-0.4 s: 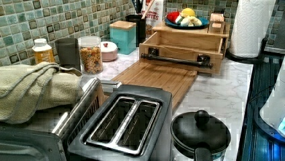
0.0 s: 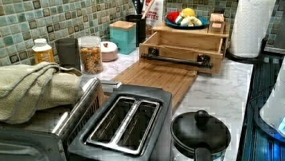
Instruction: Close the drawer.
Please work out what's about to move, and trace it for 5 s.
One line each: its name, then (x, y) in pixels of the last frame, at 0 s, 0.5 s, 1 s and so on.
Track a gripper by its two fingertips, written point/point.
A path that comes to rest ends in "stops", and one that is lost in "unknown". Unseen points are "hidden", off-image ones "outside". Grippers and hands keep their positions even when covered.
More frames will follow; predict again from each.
wooden drawer with black handle: (182, 52) (182, 52) (182, 52) (182, 52) (182, 52) (182, 52) (182, 52) (184, 49) (187, 46) (189, 42) (189, 42)
black robot gripper: (137, 13)/(139, 13) (137, 23)/(139, 23) (137, 33)/(139, 33) (145, 46)/(147, 46) (158, 61)/(161, 61) (167, 72)/(170, 72) (172, 70)/(175, 70) (175, 66)/(178, 65) (177, 60)/(180, 59) (180, 53)/(183, 53) (180, 52)/(183, 52)

